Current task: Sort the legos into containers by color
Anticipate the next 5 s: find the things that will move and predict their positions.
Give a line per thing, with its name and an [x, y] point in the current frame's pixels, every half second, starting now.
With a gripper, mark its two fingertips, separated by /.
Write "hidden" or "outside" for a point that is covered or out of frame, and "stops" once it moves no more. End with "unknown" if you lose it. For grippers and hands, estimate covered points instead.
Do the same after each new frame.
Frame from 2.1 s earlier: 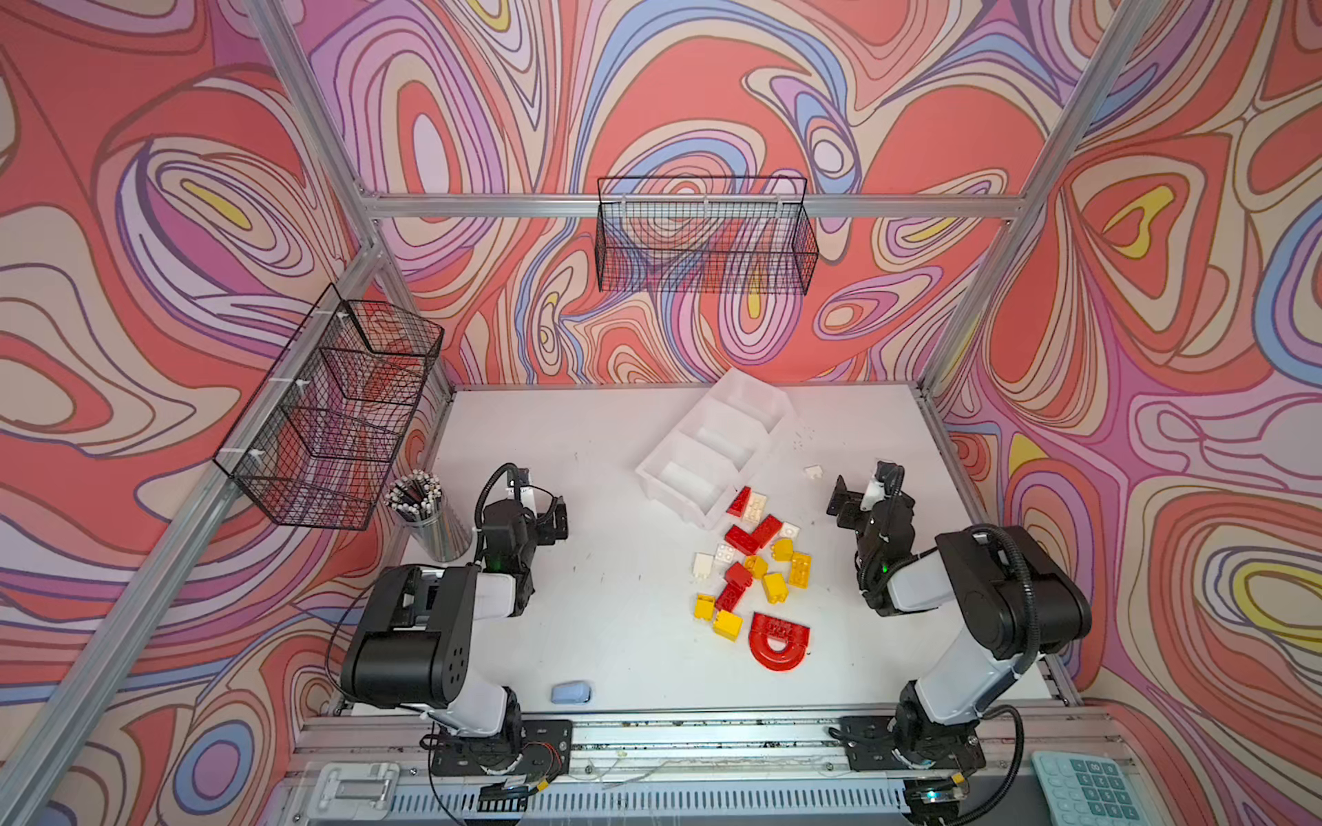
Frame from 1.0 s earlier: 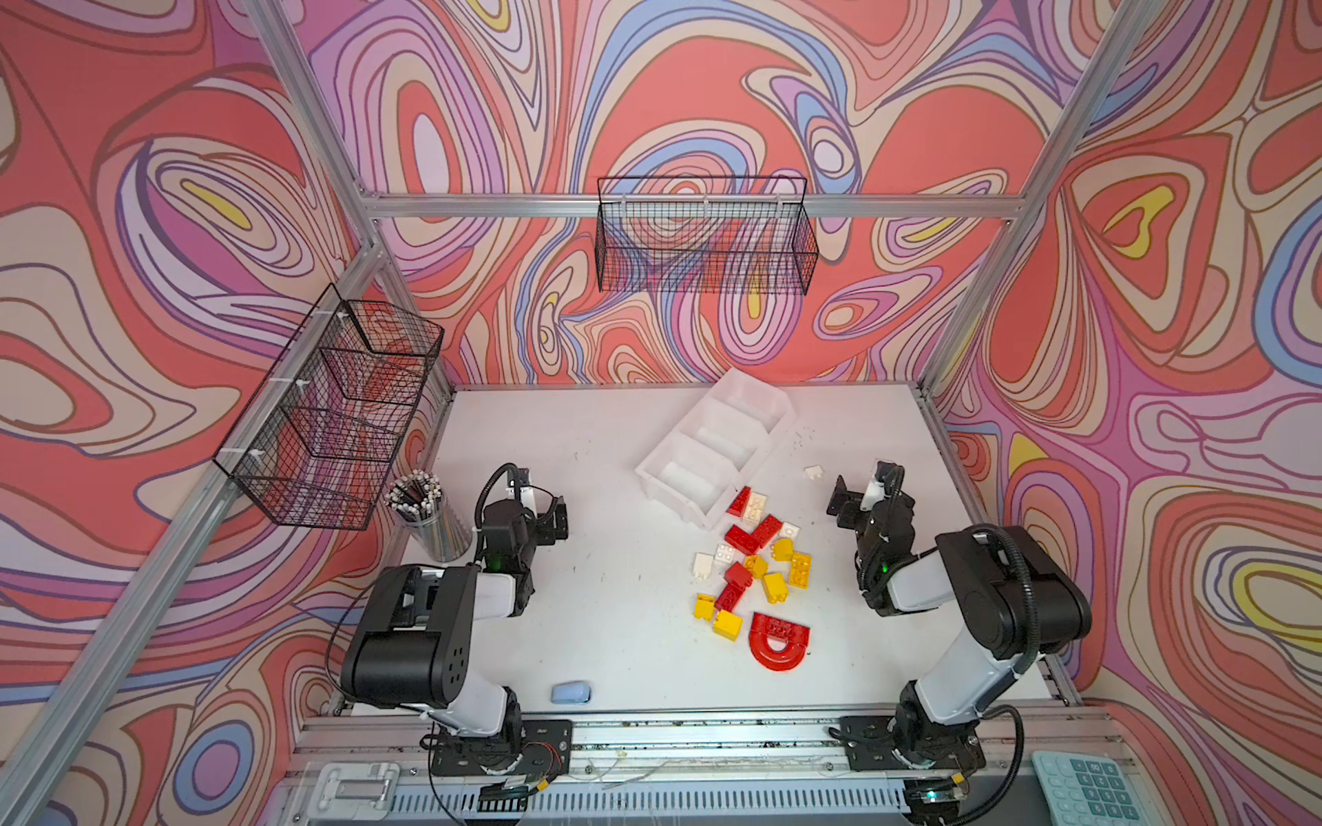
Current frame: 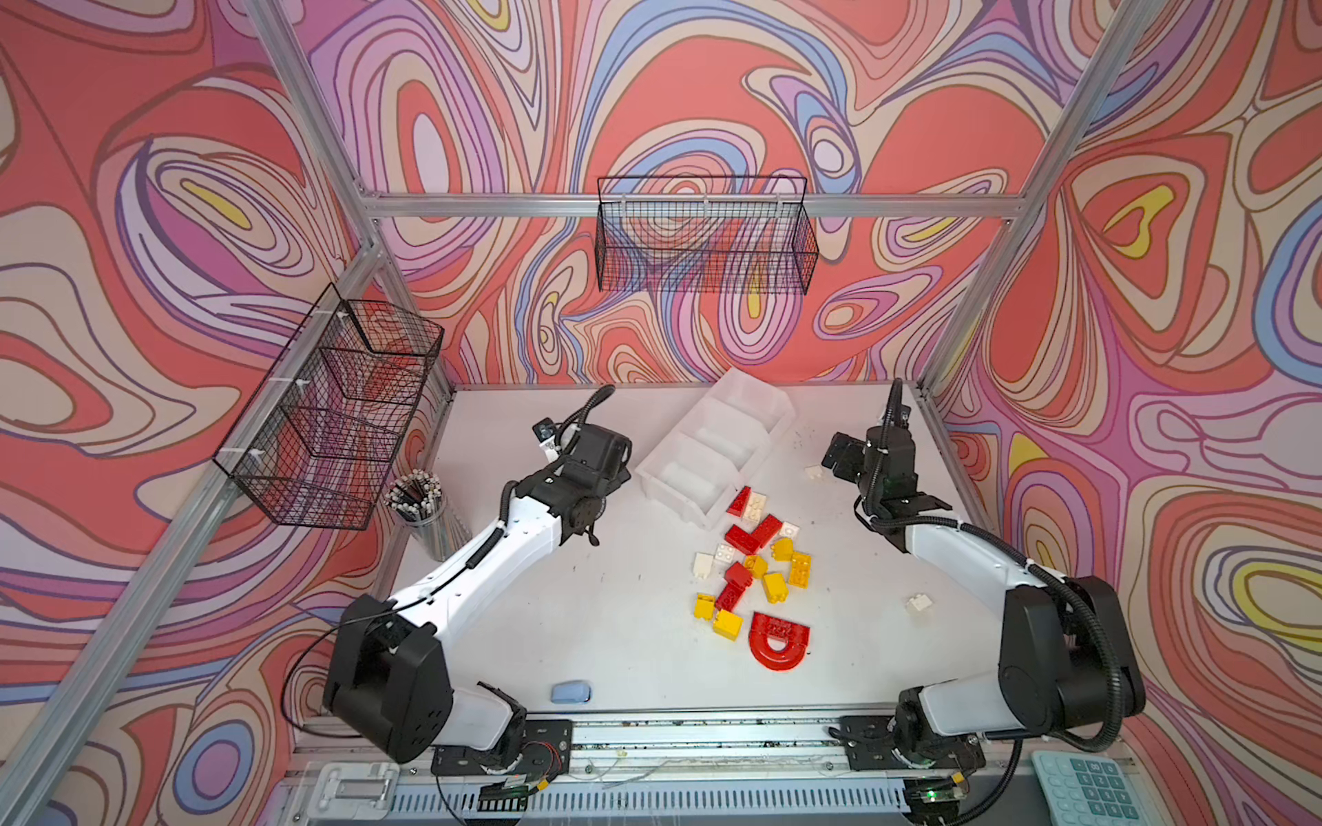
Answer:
robot's left gripper: [559, 490]/[604, 461] [610, 502]/[644, 468] [629, 499]/[657, 470] [642, 487]/[662, 466] [645, 469]/[649, 466] [643, 445]/[645, 444] [651, 422]/[653, 422] [635, 427]/[664, 420] [607, 404]/[649, 392] [592, 452]/[636, 441] [580, 470]/[629, 462]
robot's right gripper: [834, 438]/[879, 454] [816, 461]/[863, 473] [814, 465]/[861, 478] [811, 465]/[856, 477] [809, 466]/[854, 477] [809, 465]/[853, 476] [804, 465]/[848, 475] [803, 484]/[838, 488] [803, 485]/[835, 485] [805, 481]/[828, 480] [807, 482]/[819, 481]

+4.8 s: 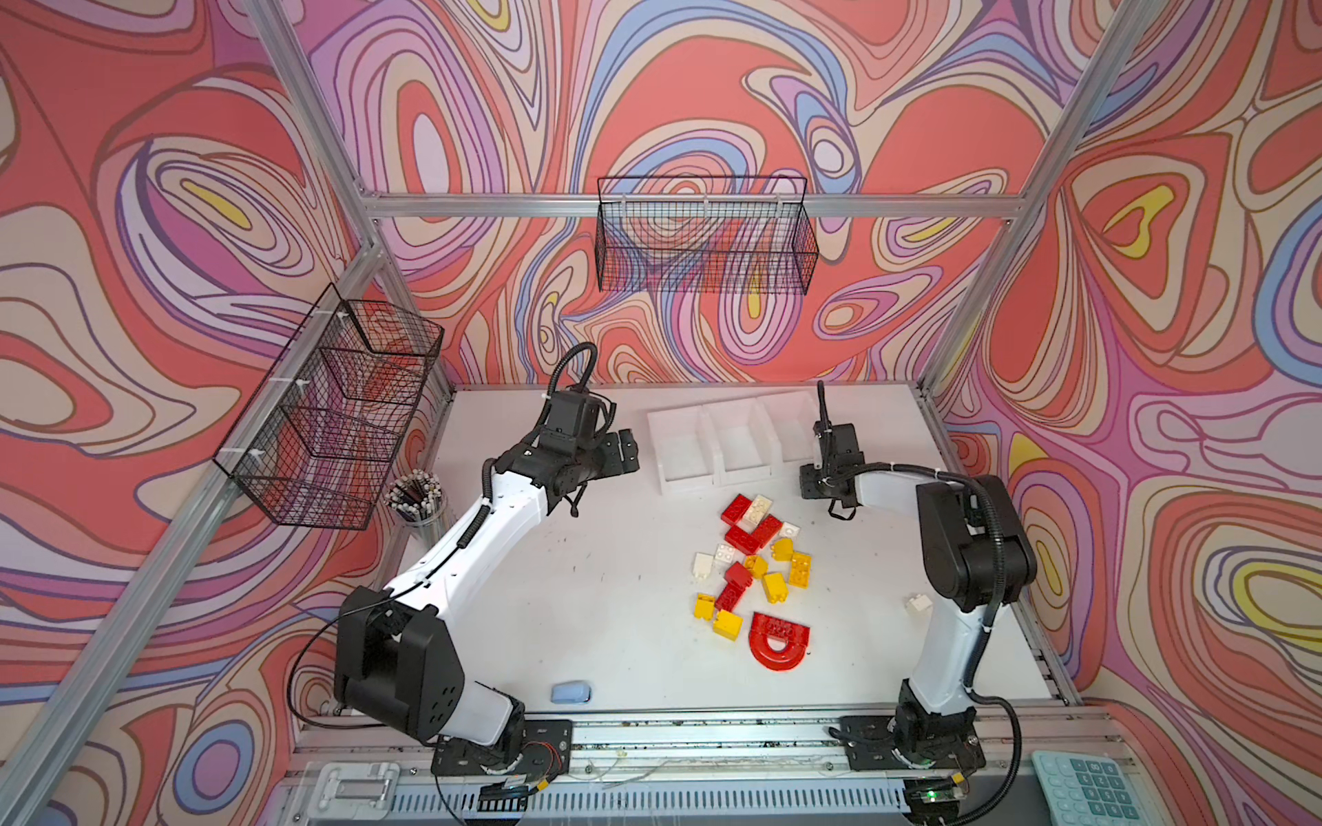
robot's left gripper: [586, 458]/[634, 449] [573, 480]/[624, 472] [568, 524]/[624, 523] [566, 568]/[622, 567] [614, 559]/[663, 565] [679, 554]/[717, 563] [689, 563]/[714, 569] [696, 558]/[708, 561] [695, 465]/[707, 466] [688, 442]/[703, 442] [660, 441]/[701, 444]
robot's right gripper: [809, 481]/[821, 481] [803, 475]/[815, 474] [709, 415]/[721, 412] [677, 441]/[697, 436] [714, 429]/[742, 428] [826, 445]/[850, 459] [821, 467]/[844, 480] [821, 470]/[843, 482] [814, 498]/[835, 509] [816, 508]/[837, 519] [826, 514]/[849, 527]

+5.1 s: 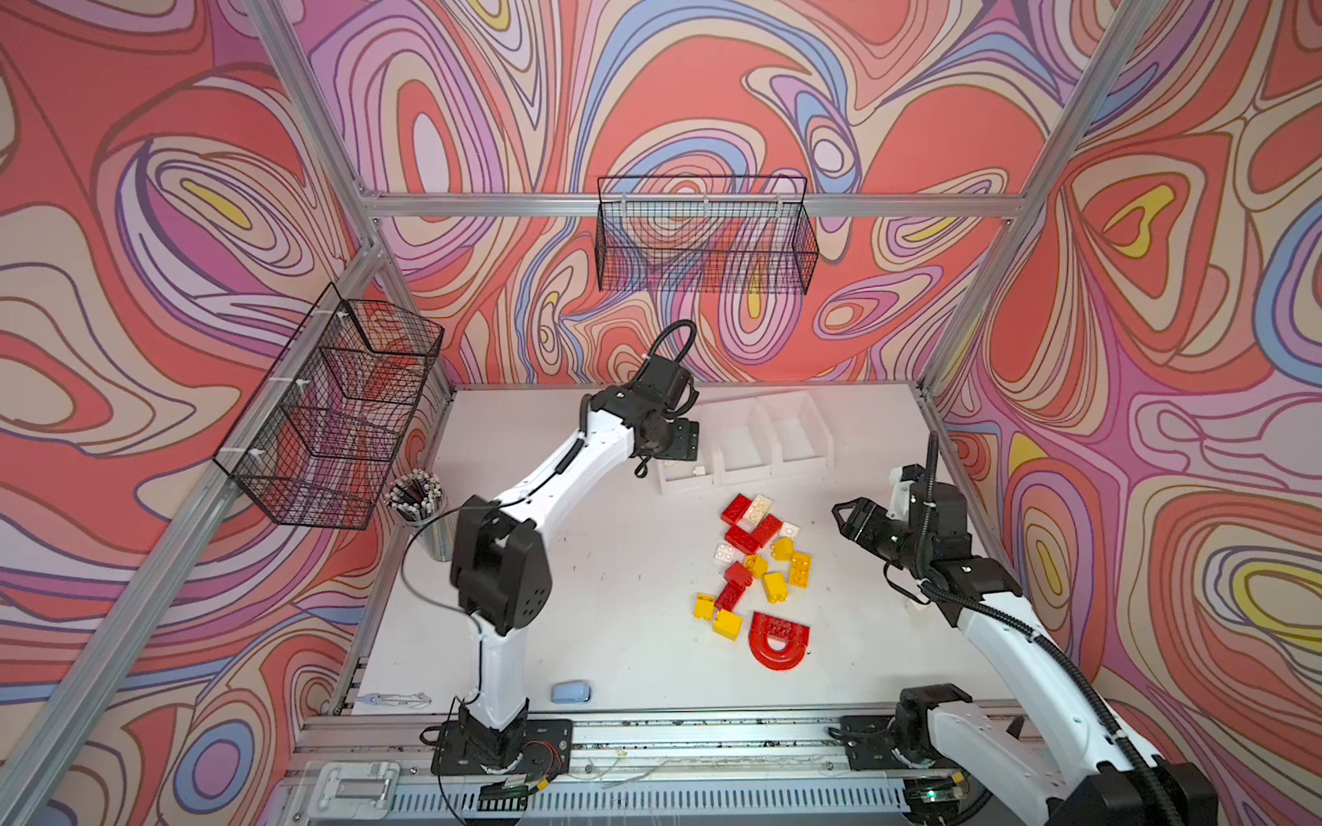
robot's left gripper: [647, 445]/[690, 448] [596, 507]/[644, 511] [590, 525]/[638, 532] stops
robot's right gripper: [836, 509]/[860, 524] [863, 515]/[902, 536] [840, 521]/[873, 533] [786, 517]/[814, 521] [777, 523]/[803, 526] [779, 522]/[793, 524] [776, 501]/[789, 502] [779, 529]/[804, 531] [765, 534]/[793, 535] [769, 538]/[796, 539] [773, 526]/[785, 527]

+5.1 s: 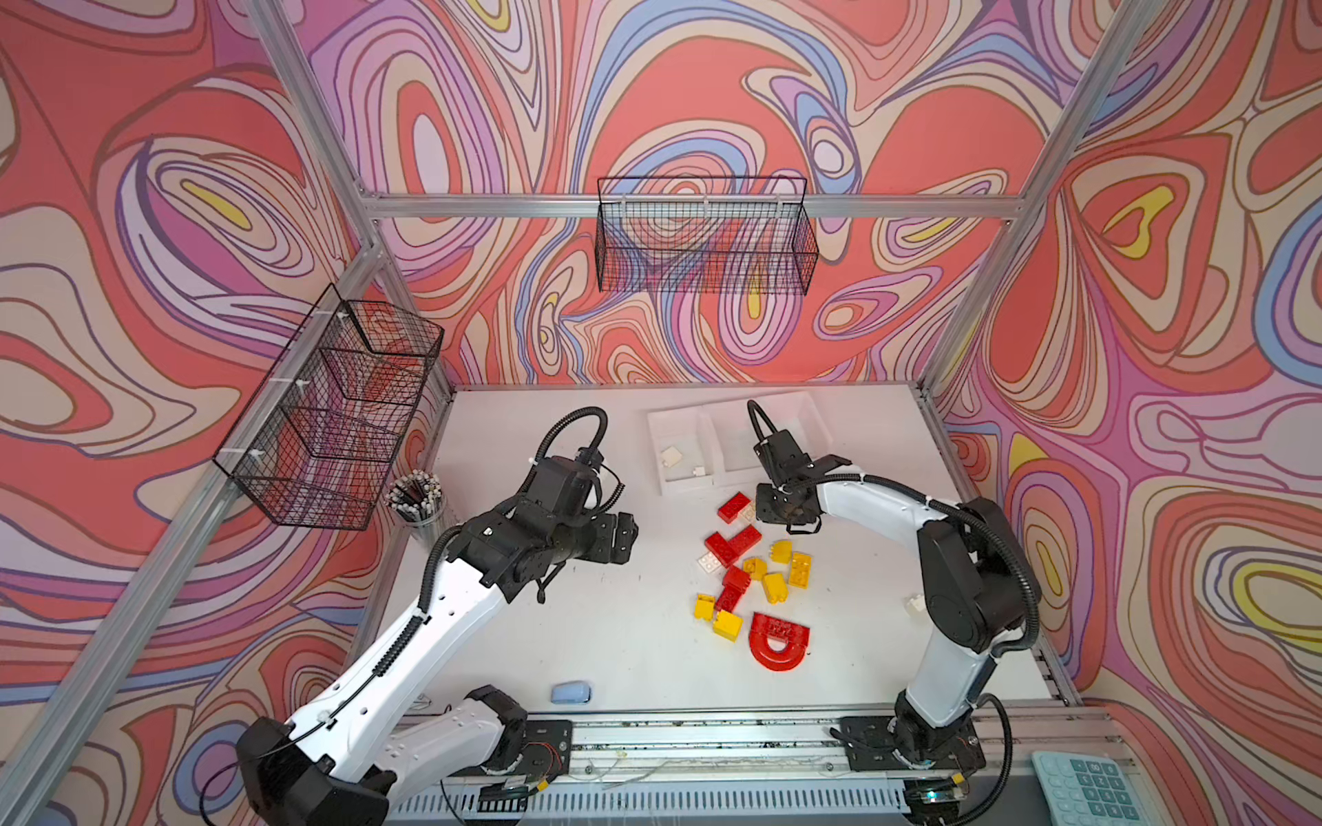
robot's left gripper: [585, 524]/[634, 531] [587, 530]/[636, 539] [588, 531]/[638, 542] [615, 548]/[661, 563] [672, 553]/[709, 569] [693, 555]/[718, 572] [702, 556]/[716, 568] [703, 556]/[713, 564] [696, 479]/[708, 485] [685, 447]/[697, 451] [666, 430]/[701, 440]
robot's right gripper: [768, 511]/[781, 512] [713, 434]/[724, 434] [686, 428]/[703, 428] [690, 438]/[718, 438] [788, 486]/[814, 494] [799, 526]/[824, 538] [796, 523]/[820, 534] [796, 523]/[820, 534] [796, 522]/[819, 533] [795, 527]/[819, 537] [793, 533]/[820, 541]

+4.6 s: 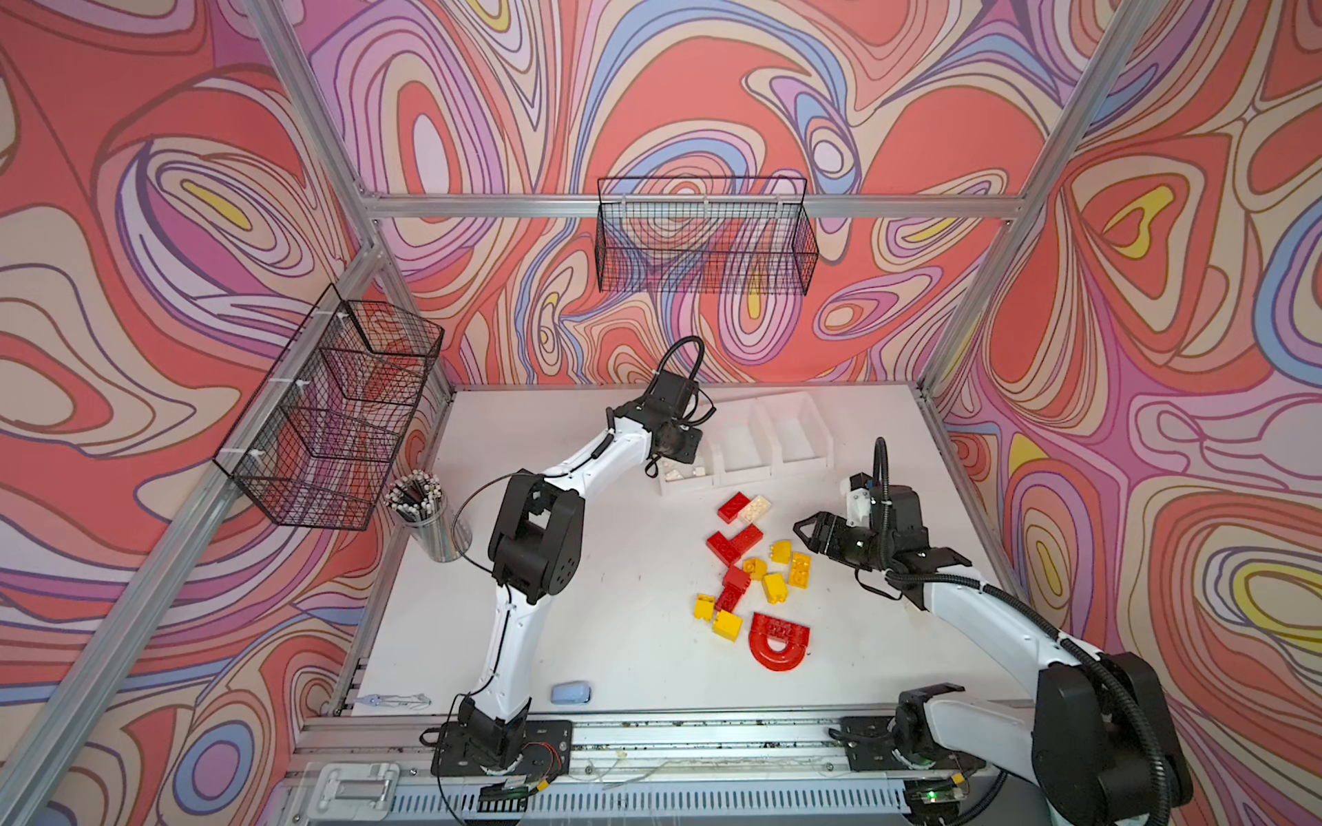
robot's left gripper: [679, 443]/[694, 448] [663, 425]/[699, 436] [602, 456]/[645, 464] [571, 516]/[615, 526] stops
robot's right gripper: [795, 527]/[819, 537] [790, 531]/[818, 539] [769, 516]/[799, 520] [755, 502]/[786, 504] [748, 511]/[783, 512] [738, 507]/[772, 508] [742, 506]/[769, 506] [745, 500]/[775, 500] [748, 502]/[769, 501] stops

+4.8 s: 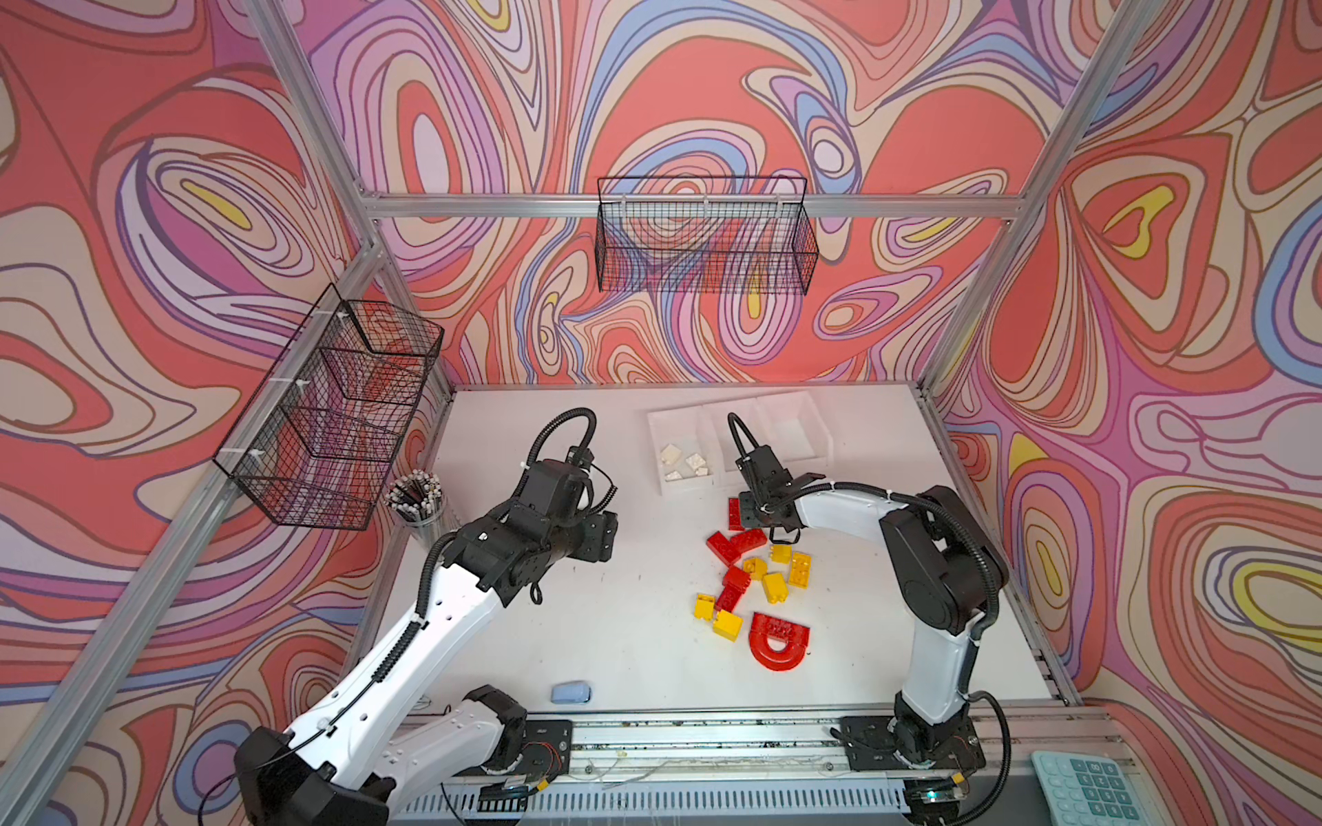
robot's left gripper: [570, 517]/[613, 526] [566, 516]/[610, 526] [547, 547]/[592, 559] [549, 548]/[594, 561] [557, 550]/[602, 562] [585, 533]/[627, 550] [736, 546]/[762, 584] [872, 562]/[900, 603] [907, 577]/[938, 618] [914, 584]/[940, 617] [914, 598]/[924, 610]
robot's right gripper: [752, 512]/[764, 511] [742, 468]/[755, 467] [691, 430]/[703, 428] [683, 438]/[695, 436] [665, 445]/[694, 440] [666, 418]/[697, 416] [687, 342]/[721, 342] [702, 336]/[737, 335] [695, 363]/[731, 361] stops

